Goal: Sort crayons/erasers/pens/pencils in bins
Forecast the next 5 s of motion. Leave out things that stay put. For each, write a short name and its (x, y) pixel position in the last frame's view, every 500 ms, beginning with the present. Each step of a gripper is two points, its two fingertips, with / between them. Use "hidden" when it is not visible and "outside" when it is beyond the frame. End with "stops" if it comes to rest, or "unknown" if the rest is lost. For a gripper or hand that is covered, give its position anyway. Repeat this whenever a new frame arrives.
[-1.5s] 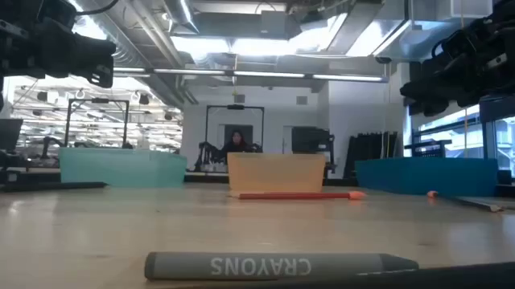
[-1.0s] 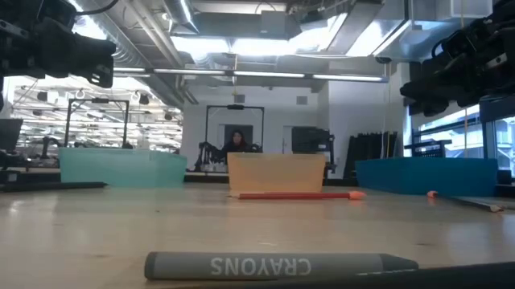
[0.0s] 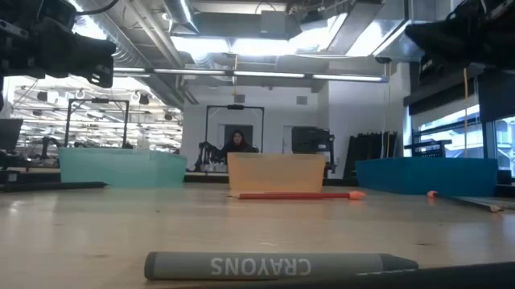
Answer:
robot's left gripper: (111, 48)/(111, 48) (111, 48)/(111, 48) (111, 48)/(111, 48) (111, 48)/(111, 48) (119, 36)/(119, 36) (135, 43)/(135, 43) (144, 44)/(144, 44) (152, 40)/(152, 40) (160, 39)/(160, 39) stops
robot's right gripper: (406, 28)/(405, 28) outside (425, 58)/(425, 58) (429, 91)/(429, 91) (451, 99)/(451, 99) (474, 115)/(475, 116) (479, 128)/(488, 131) (495, 175)/(507, 176) (498, 199)/(510, 198) (498, 214)/(510, 213) (501, 215)/(505, 214)

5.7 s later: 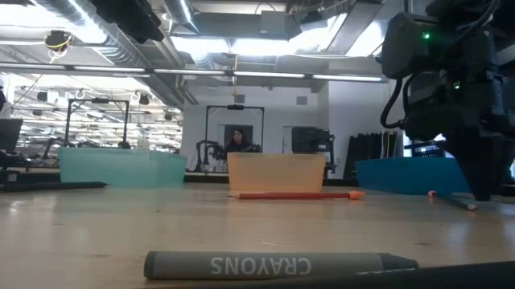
grey pen: (480, 197) (464, 171) (436, 139) (410, 119) (401, 140) hidden hidden hidden hidden hidden hidden
robot's left gripper: (161, 39)/(161, 38) (161, 39)/(161, 39) (161, 39)/(161, 39) (161, 39)/(161, 39) (161, 40)/(161, 40) (161, 40)/(161, 40) (161, 40)/(161, 40) (161, 40)/(161, 40) (161, 40)/(161, 40) (169, 32)/(169, 32) (181, 21)/(181, 21)
robot's right gripper: (490, 203)/(495, 203) (469, 176)/(474, 177) (420, 143)/(424, 144) (390, 103)/(394, 104) (399, 137)/(402, 137) (393, 170)/(397, 170) (390, 180)/(393, 180) (386, 181)/(389, 181) (384, 180)/(391, 179) (362, 133)/(366, 135) (367, 110)/(363, 112)

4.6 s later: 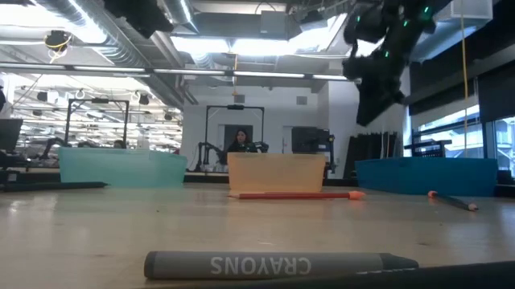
red pencil with orange eraser cap: (297, 196) (297, 196) (297, 196) (297, 196) (297, 196) (297, 196) (297, 196) (296, 195) (295, 195) (295, 195) (288, 175)
robot's left gripper: (171, 29)/(171, 29) (184, 22)/(184, 22) (176, 60)/(176, 60) (171, 69)/(171, 69) (163, 72)/(162, 68) (161, 68)/(158, 63) stops
robot's right gripper: (358, 124)/(361, 126) (365, 104)/(361, 107) (369, 94)/(365, 98) (373, 92)/(366, 97) (374, 108)/(361, 115) (358, 176)/(349, 173) (357, 201)/(348, 195) (357, 206)/(351, 202) (356, 205)/(353, 203) (357, 206)/(354, 204) (350, 184)/(348, 183)

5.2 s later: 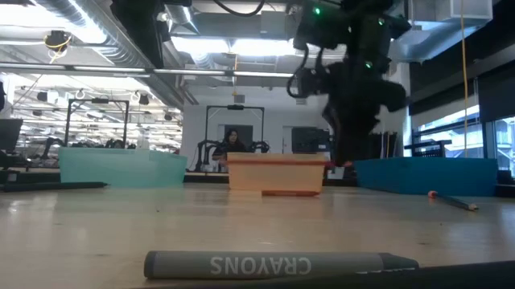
robot's left gripper: (159, 68)/(156, 63) (162, 67)/(159, 62) (165, 67)/(162, 63) (165, 67)/(162, 63) (165, 67)/(162, 63) (165, 67)/(162, 63) (154, 75)/(155, 72) (132, 99)/(135, 97) (77, 105)/(75, 101) outside outside
robot's right gripper: (337, 166)/(335, 166) (300, 127)/(302, 127) (293, 130)/(296, 131) (292, 170)/(296, 170) (289, 178)/(293, 179) (287, 178)/(294, 179) (283, 143)/(288, 143) (307, 113)/(305, 113) (329, 104)/(325, 105) (332, 101)/(328, 102) (323, 97)/(320, 98)

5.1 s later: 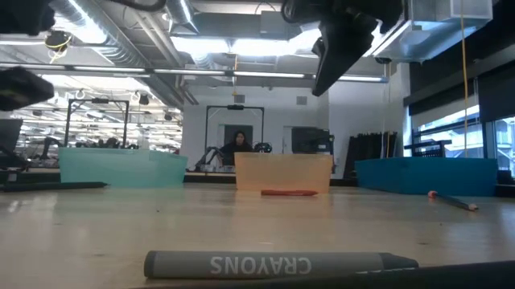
black pen: hidden hidden hidden hidden hidden hidden hidden hidden hidden (55, 108) (91, 110)
robot's left gripper: outside outside outside outside outside outside outside outside outside (80, 112)/(78, 111) (145, 98)/(145, 97)
robot's right gripper: (318, 94)/(315, 96) (310, 90)/(308, 93) (310, 90)/(307, 92) (310, 90)/(307, 92) (306, 85)/(303, 88) (306, 85)/(303, 88) (306, 85)/(303, 88) (306, 85)/(303, 88) (306, 85)/(303, 88) (305, 85)/(302, 88) (288, 83)/(288, 83)

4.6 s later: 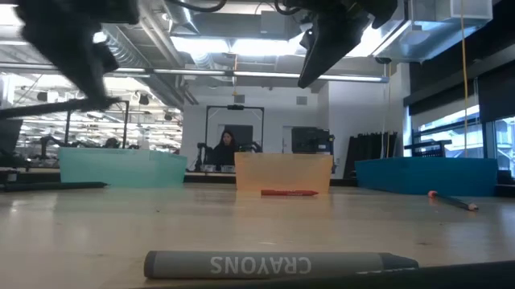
black pen: (55, 108) (100, 111) (136, 113) hidden hidden hidden hidden hidden hidden hidden hidden
robot's left gripper: (101, 102)/(100, 101) (152, 100)/(153, 99) (159, 107)/(159, 107) (143, 133)/(144, 134) (141, 152)/(142, 153) (142, 170)/(143, 171) (141, 170)/(146, 171) (153, 140)/(158, 141) (177, 95)/(180, 94) (175, 80)/(176, 78) (174, 77)/(174, 74)
robot's right gripper: (303, 86)/(300, 88) (282, 79)/(283, 79) (268, 67)/(269, 67) (267, 66)/(269, 66) (267, 66)/(269, 66) (267, 66)/(269, 66) (267, 66)/(269, 66) (275, 69)/(277, 69) (321, 81)/(322, 82) (383, 118)/(390, 117) (417, 162)/(427, 160)

